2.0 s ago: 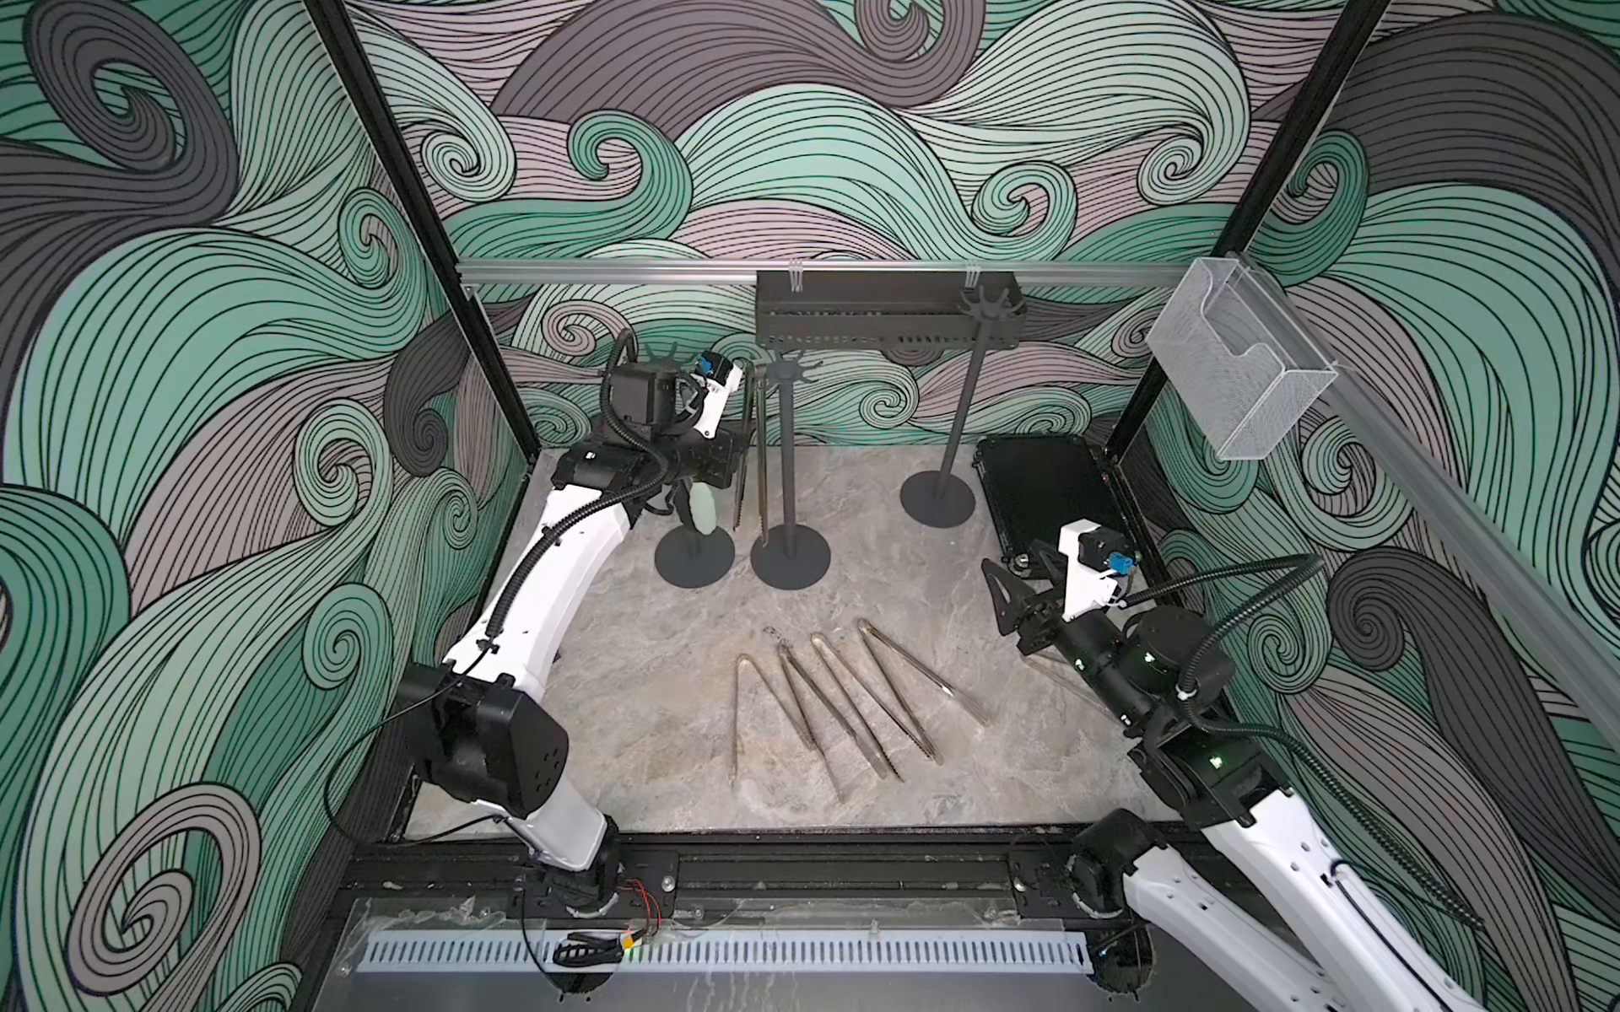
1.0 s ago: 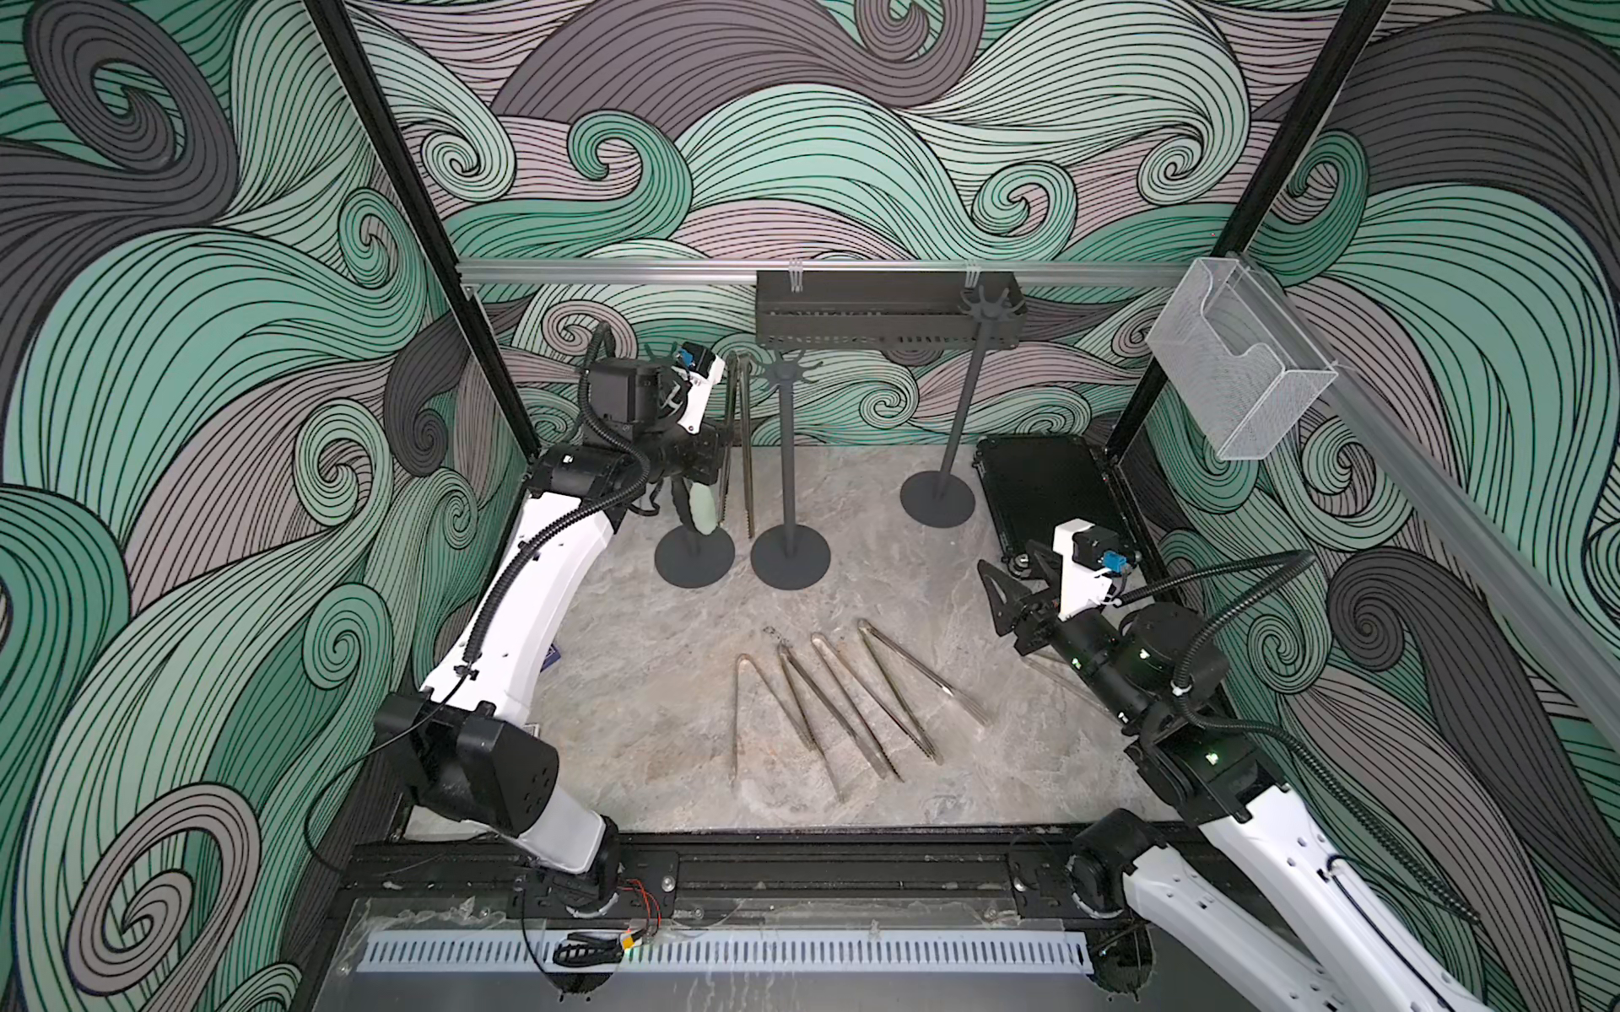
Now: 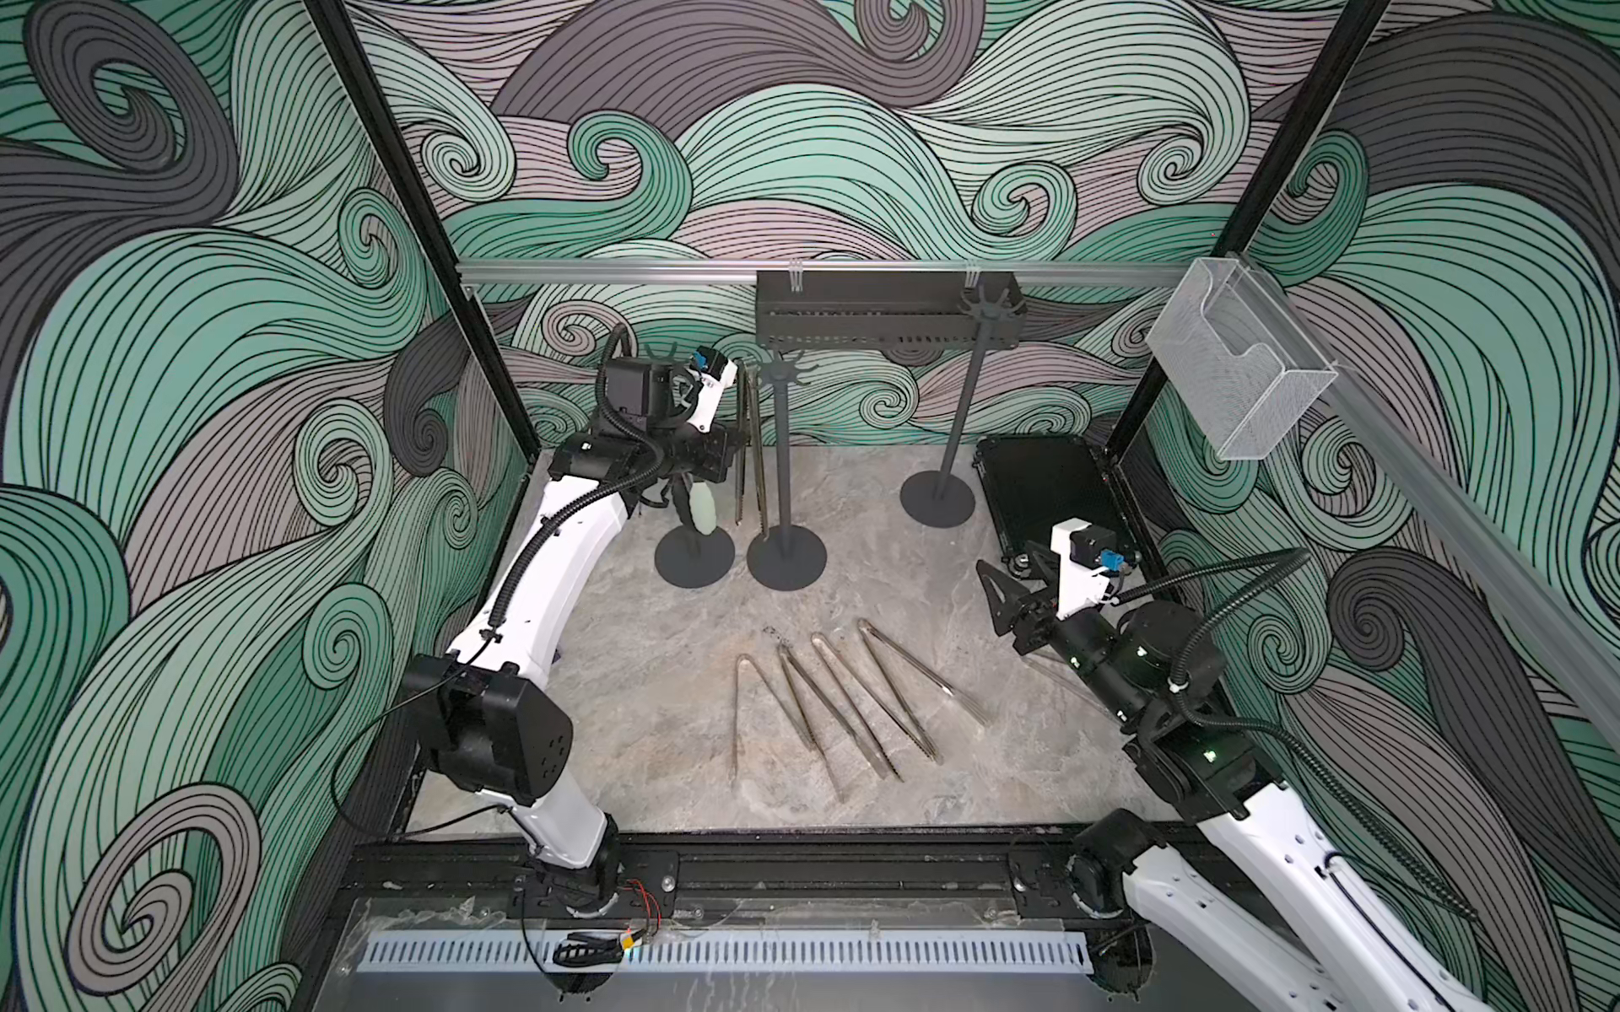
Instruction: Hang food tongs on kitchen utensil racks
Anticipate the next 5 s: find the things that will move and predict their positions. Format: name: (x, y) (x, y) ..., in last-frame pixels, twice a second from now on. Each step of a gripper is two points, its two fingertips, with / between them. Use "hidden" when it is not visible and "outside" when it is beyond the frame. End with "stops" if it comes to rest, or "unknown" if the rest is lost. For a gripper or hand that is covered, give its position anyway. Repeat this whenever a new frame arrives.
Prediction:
robot's left gripper: (740, 438)/(741, 438) (733, 430)/(735, 431) (725, 442)/(727, 443) (744, 451)/(745, 452) (749, 452)/(750, 452) (750, 457)/(751, 457) (742, 454)/(751, 457) (733, 455)/(759, 465) (687, 457)/(728, 467) (690, 534)/(729, 540) (692, 539)/(730, 545)
robot's right gripper: (978, 563)/(1023, 546) (977, 562)/(1021, 544) (976, 562)/(1021, 545) (977, 562)/(1021, 545) (977, 562)/(1021, 545) (977, 563)/(1021, 545) (977, 563)/(1022, 545) (976, 563)/(1022, 545) (1018, 565)/(1073, 573) (1033, 655)/(1084, 671) (1012, 659)/(1059, 669)

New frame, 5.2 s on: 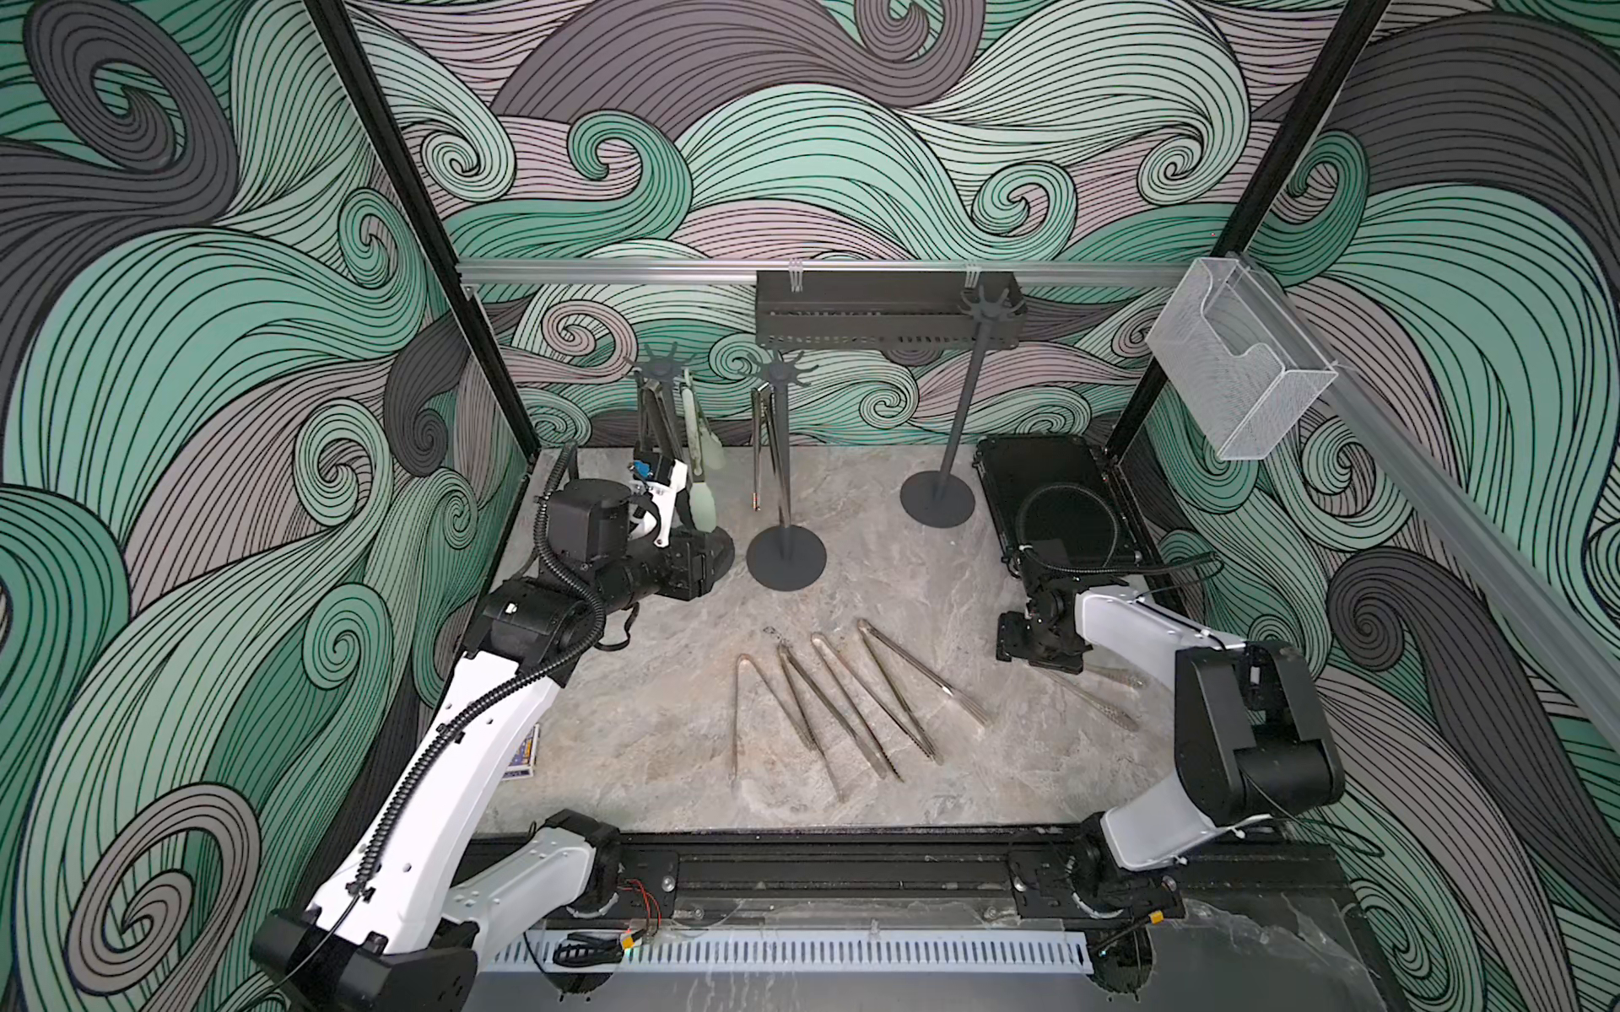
short steel tongs: (1086, 678) (1075, 673) (1067, 669) (1066, 668) (1066, 668) (1057, 679) (1043, 698) (1007, 653) stops
robot's right gripper: (1005, 652)/(1051, 661) (986, 644)/(1028, 653) (943, 601)/(980, 611) (1013, 631)/(1056, 639) (1024, 656)/(1066, 665) (1015, 666)/(1046, 672) (1003, 664)/(1014, 665) (972, 609)/(974, 609) (967, 615)/(980, 616) (983, 658)/(1001, 659) (986, 673)/(998, 673)

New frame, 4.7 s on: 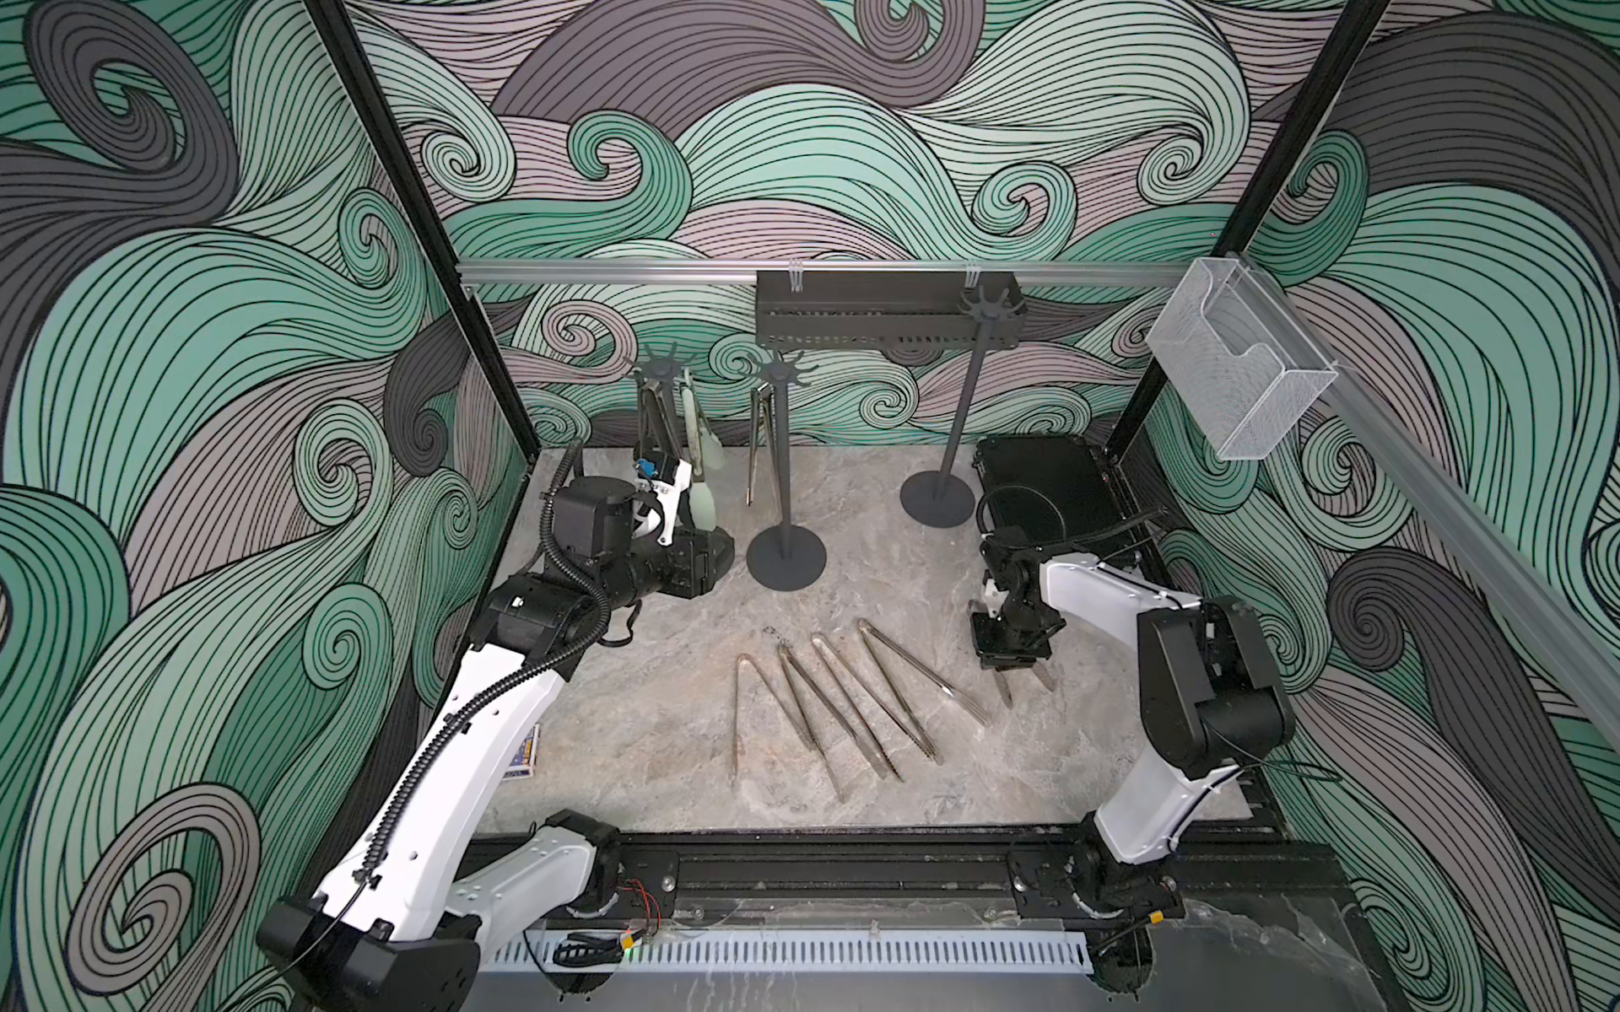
short steel tongs: (1007, 653) (1007, 653) (1012, 650) (961, 543) (895, 423) (856, 408) (839, 403) (834, 406) (827, 411) stops
robot's left gripper: (694, 537)/(731, 544) (694, 537)/(731, 544) (693, 537)/(731, 544) (685, 561)/(720, 568) (691, 574)/(725, 582) stops
robot's right gripper: (983, 667)/(1000, 668) (988, 680)/(1000, 680) (996, 684)/(999, 684) (952, 565)/(954, 564) (890, 458)/(891, 457) (851, 442)/(852, 441) (841, 444)/(842, 443) (836, 448)/(837, 447) (830, 453)/(831, 452) stops

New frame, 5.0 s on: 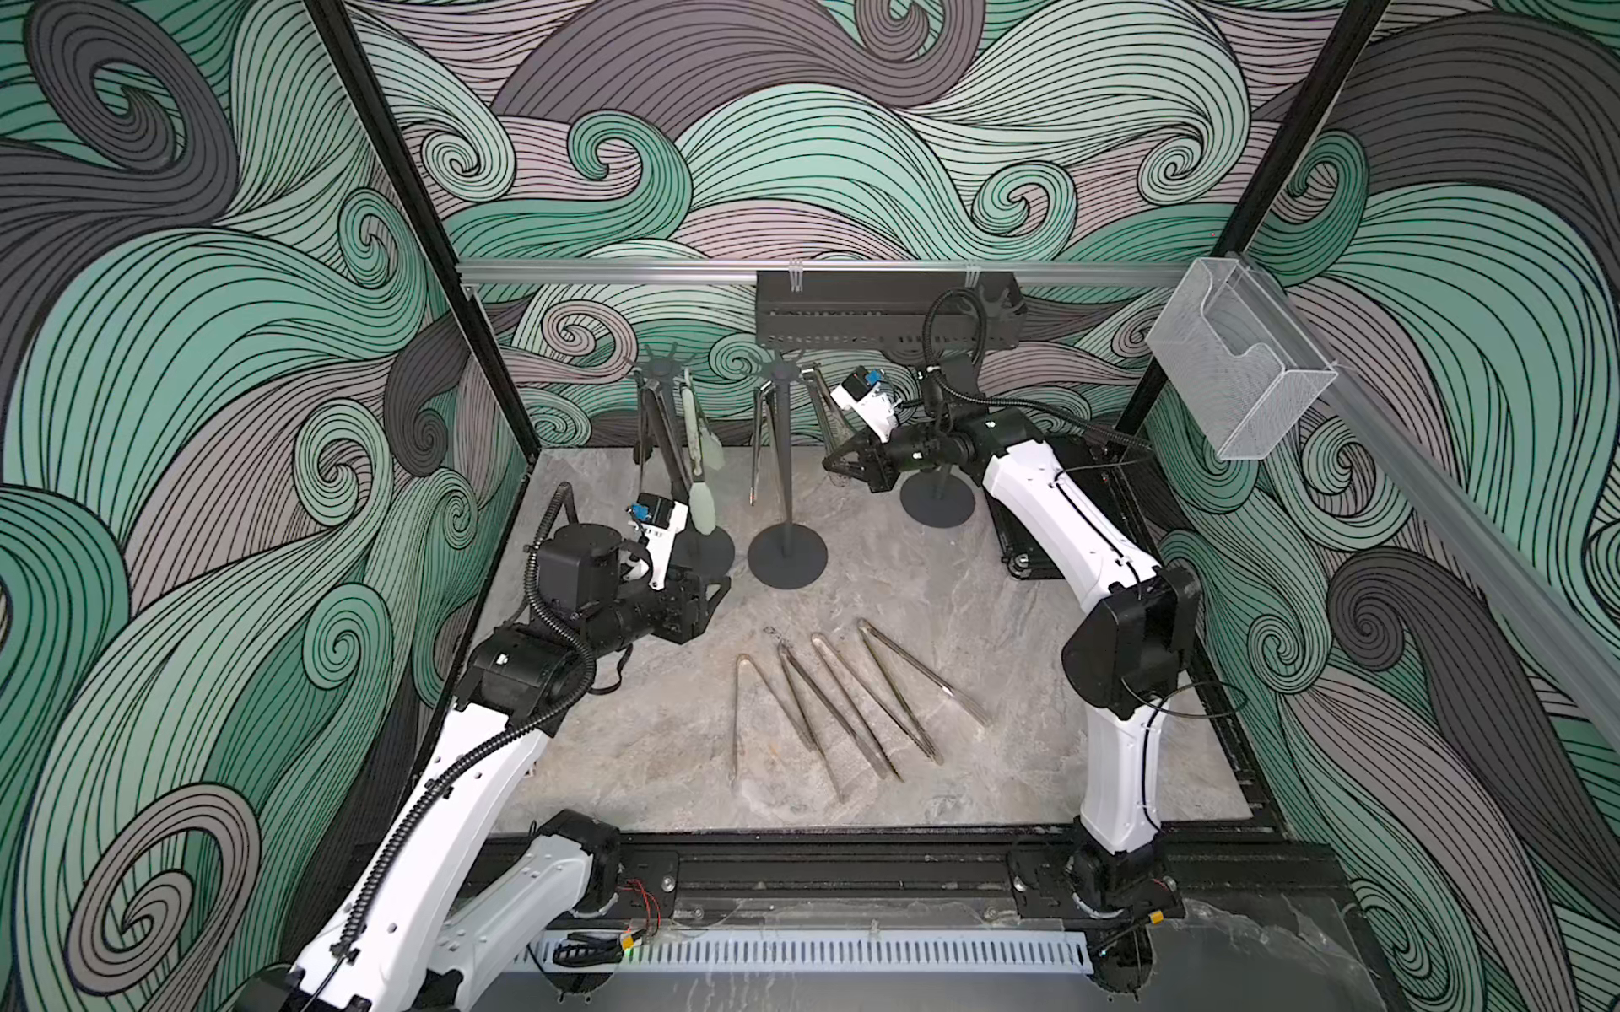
thin wide-opening steel tongs: (759, 713) (759, 713) (759, 713) (759, 713) (759, 713) (757, 713) (751, 711) (780, 646) (810, 534) (797, 482) (790, 449)
robot's left gripper: (695, 574)/(729, 583) (695, 574)/(729, 583) (695, 591)/(729, 597) (707, 692)/(740, 689) (715, 730)/(747, 727) (722, 752)/(736, 751) (726, 749)/(728, 749) (745, 686)/(746, 686) (778, 562)/(780, 562) (781, 483)/(783, 484) (748, 475)/(749, 475)
robot's right gripper: (828, 464)/(829, 462) (827, 472)/(834, 466) (826, 478)/(840, 464) (880, 504)/(909, 486) (925, 558)/(963, 547) (932, 562)/(970, 550) (937, 561)/(976, 549) (952, 553)/(992, 543) (986, 541)/(1028, 537) stops

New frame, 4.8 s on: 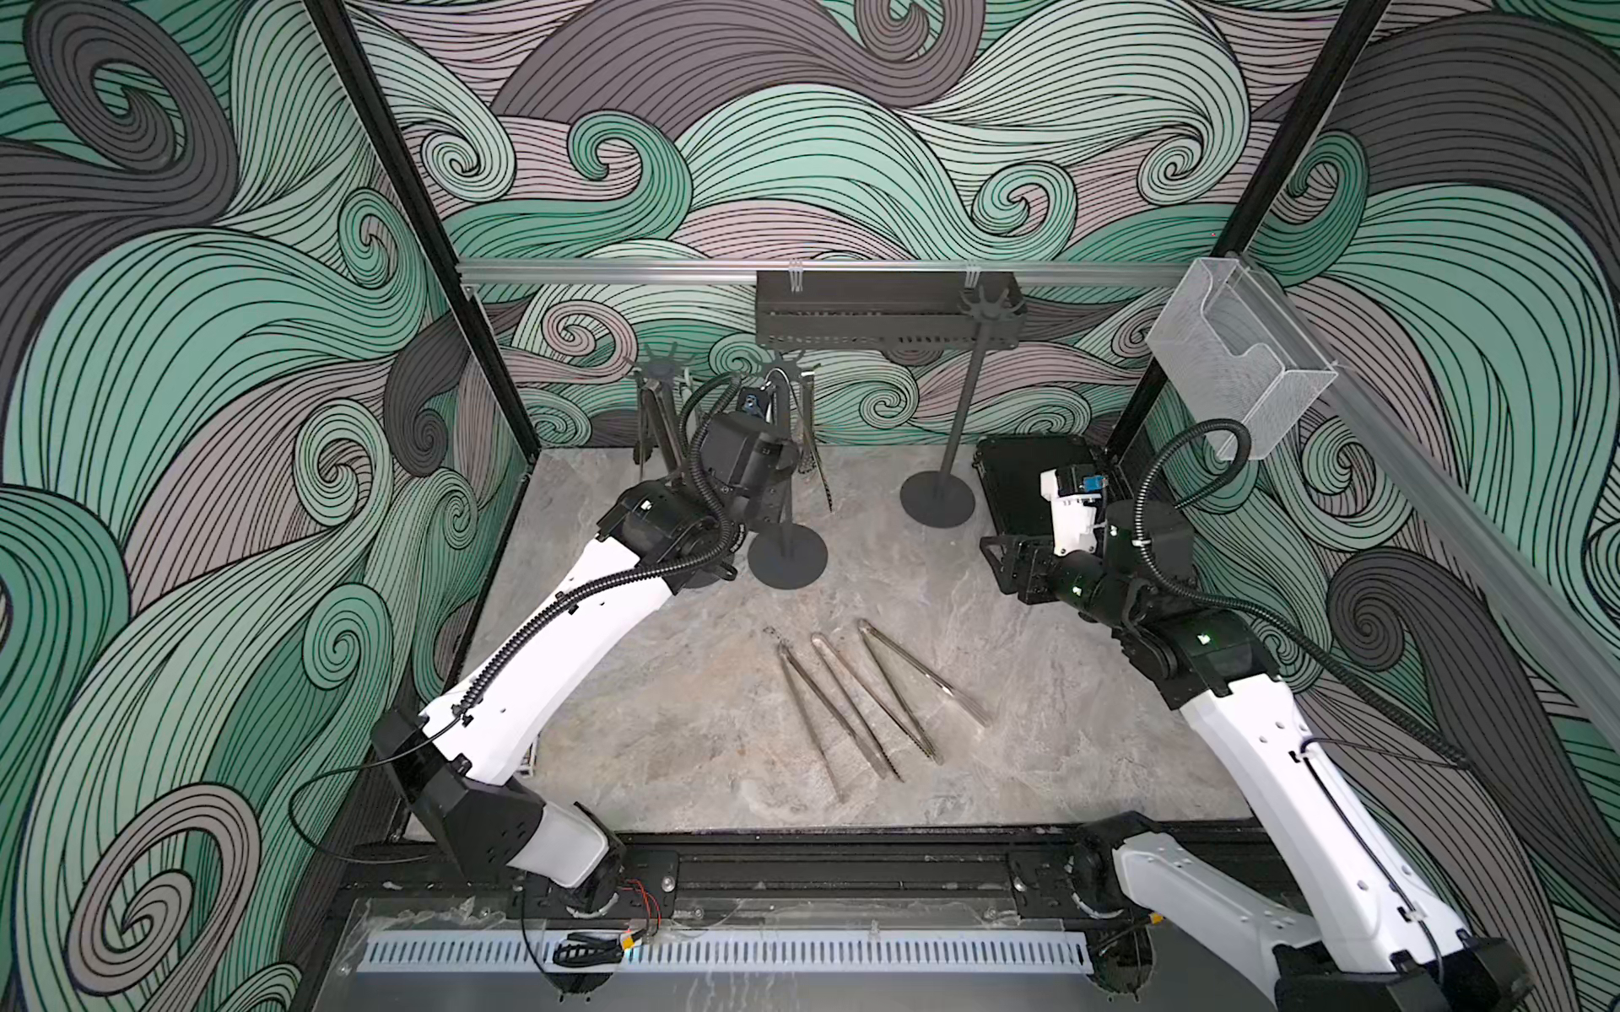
robot's left gripper: (750, 477)/(751, 478) (754, 472)/(755, 472) (757, 478)/(759, 478) (761, 477)/(763, 477) (761, 486)/(763, 487) (752, 491)/(772, 494) (734, 503)/(779, 512) (730, 540)/(780, 556) (735, 558)/(782, 576) stops
robot's right gripper: (982, 542)/(1023, 539) (980, 542)/(1020, 539) (980, 542)/(1020, 539) (977, 543)/(1017, 540) (976, 544)/(1016, 540) (976, 543)/(1016, 540) (980, 536)/(1028, 536) (951, 441)/(1004, 441) (936, 402)/(980, 398) (954, 386)/(980, 382) (961, 386)/(978, 383)

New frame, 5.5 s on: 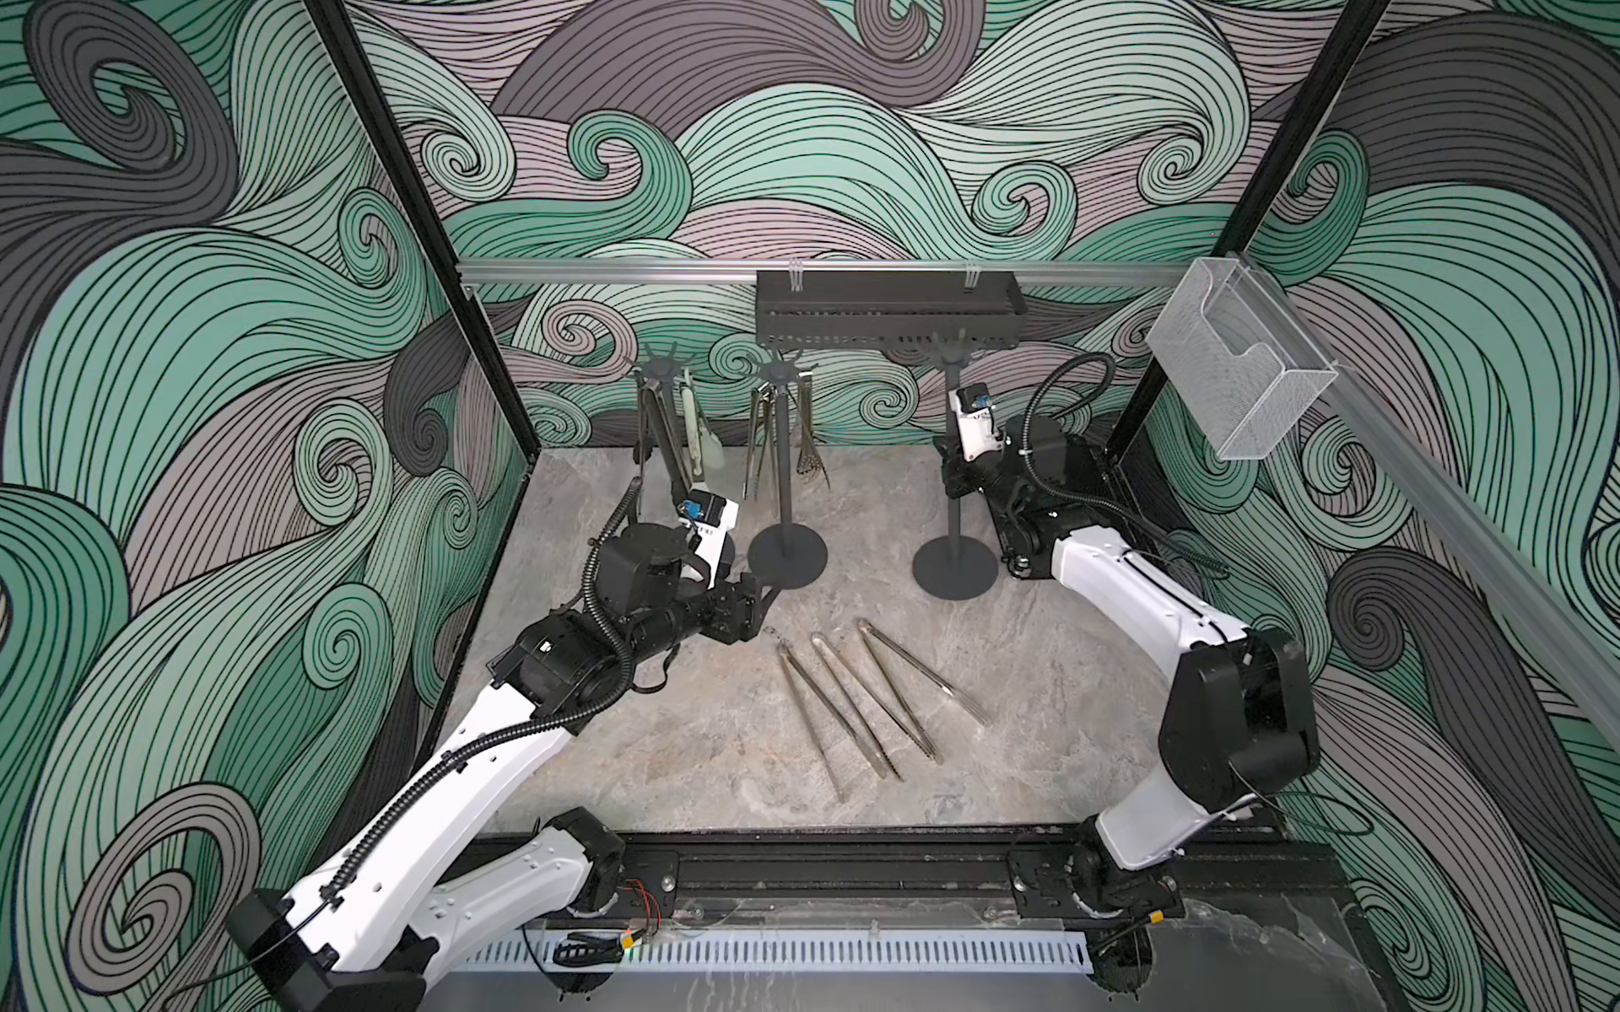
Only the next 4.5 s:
dark grey utensil rack stand: (954, 476) (922, 485) stops
robot's left gripper: (731, 569)/(777, 583) (726, 583)/(771, 594) (725, 585)/(771, 596) (726, 588)/(771, 599) (732, 620)/(777, 625) (757, 663)/(802, 665) (766, 696)/(804, 691) (768, 720)/(805, 714) (783, 719)/(820, 715) (801, 713)/(839, 709)
robot's right gripper: (940, 437)/(947, 433) (905, 452)/(915, 448) (911, 439)/(921, 436) (907, 447)/(917, 444) (891, 439)/(945, 427) (927, 443)/(995, 430) (948, 511)/(1015, 499) (962, 555)/(1027, 546) stops

